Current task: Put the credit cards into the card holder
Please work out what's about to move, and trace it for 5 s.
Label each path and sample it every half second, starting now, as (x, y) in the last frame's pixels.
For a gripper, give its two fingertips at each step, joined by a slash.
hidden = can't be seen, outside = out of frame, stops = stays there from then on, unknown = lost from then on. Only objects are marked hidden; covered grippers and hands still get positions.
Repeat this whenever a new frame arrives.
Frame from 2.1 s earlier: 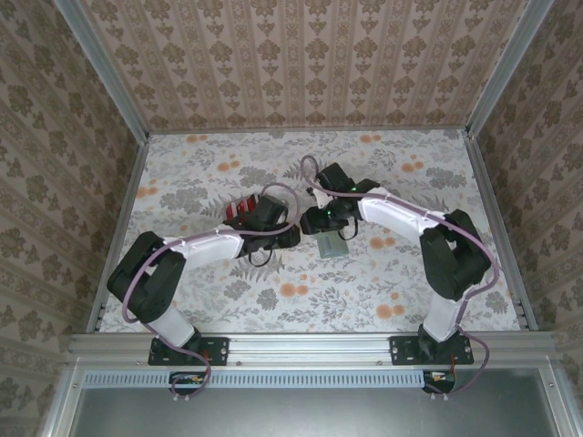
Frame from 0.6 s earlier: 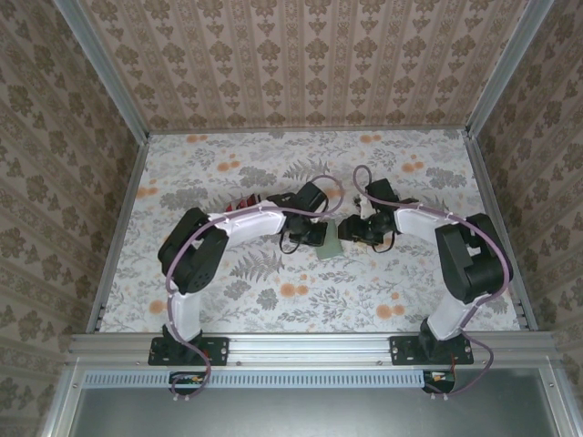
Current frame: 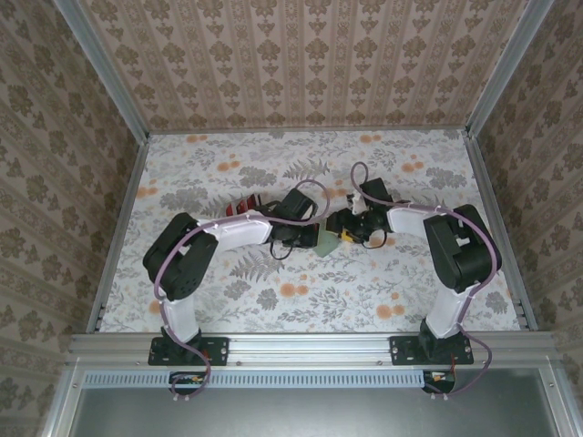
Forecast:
green card holder: (328, 238) (329, 238) (343, 226) (351, 225) (352, 233) stops
robot's left gripper: (313, 242)/(313, 242) (311, 242)/(311, 242) (298, 243)/(307, 244) (281, 241)/(292, 241) (275, 242)/(286, 242) (292, 233)/(301, 233) (330, 219)/(339, 220) (334, 229)/(343, 230) stops
robot's right gripper: (325, 230)/(338, 236) (317, 236)/(328, 241) (325, 236)/(329, 238) (369, 213)/(375, 212) (345, 232)/(359, 224) (351, 221)/(366, 218) (357, 233)/(366, 231) (359, 229)/(365, 228) (366, 226)/(366, 226) (359, 231)/(359, 231) (353, 233)/(353, 233)

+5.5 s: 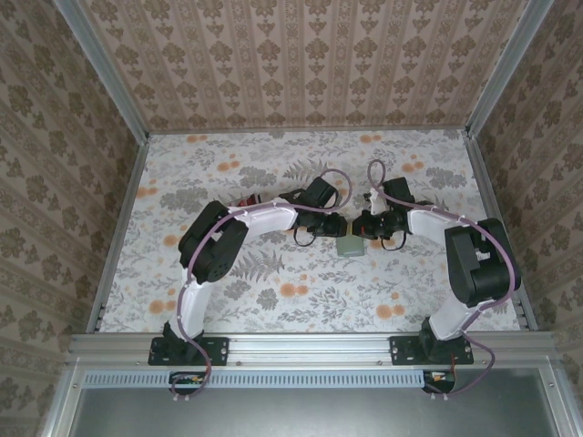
green card holder: (351, 238) (351, 238) (351, 238) (351, 239) (351, 239) (341, 241) (325, 245) (322, 247) stops
robot's left gripper: (334, 233)/(343, 233) (335, 232)/(344, 233) (335, 232)/(344, 233) (336, 232)/(345, 232) (336, 232)/(345, 233) (332, 236)/(341, 236) (307, 235)/(316, 235) (309, 237)/(318, 237) (314, 239)/(322, 239) (315, 238)/(319, 238) (305, 235)/(312, 235)
robot's right gripper: (350, 232)/(350, 232) (351, 233)/(351, 233) (351, 234)/(351, 234) (352, 235)/(352, 235) (352, 237)/(352, 237) (348, 242)/(348, 242) (324, 243)/(324, 243) (326, 238)/(326, 238) (325, 247)/(325, 247) (324, 245)/(324, 245) (329, 244)/(329, 244)

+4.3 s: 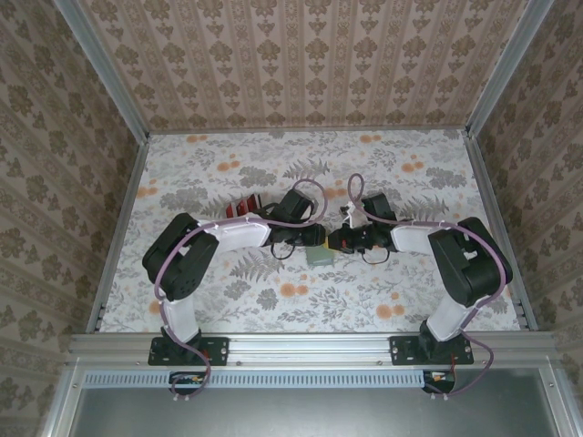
robot's left gripper: (313, 239)/(322, 239) (311, 237)/(318, 237) (305, 239)/(313, 239) (311, 238)/(319, 238) (311, 237)/(319, 238) (311, 237)/(318, 238) (311, 236)/(318, 237) (311, 236)/(317, 237) (311, 237)/(317, 237) (310, 236)/(317, 236) (291, 211)/(303, 212)
robot's right gripper: (324, 246)/(324, 246) (328, 245)/(328, 245) (332, 244)/(332, 244) (334, 243)/(334, 243) (329, 243)/(329, 243) (326, 243)/(326, 243) (322, 244)/(322, 244) (322, 244)/(322, 244) (322, 245)/(322, 245) (323, 242)/(326, 243) (332, 215)/(343, 216)

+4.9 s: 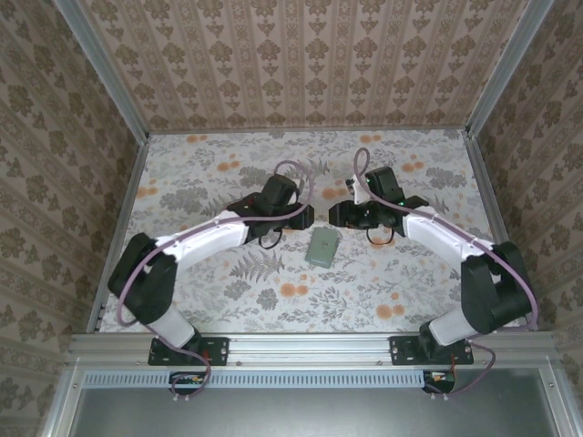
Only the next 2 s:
robot's left gripper: (298, 215)/(310, 216) (219, 203)/(243, 199) (155, 238)/(187, 222) (147, 244)/(181, 231) (148, 235)/(181, 224)
robot's right gripper: (328, 218)/(338, 219) (363, 197)/(383, 194) (392, 195)/(428, 199) (410, 196)/(443, 203) (400, 199)/(433, 204)

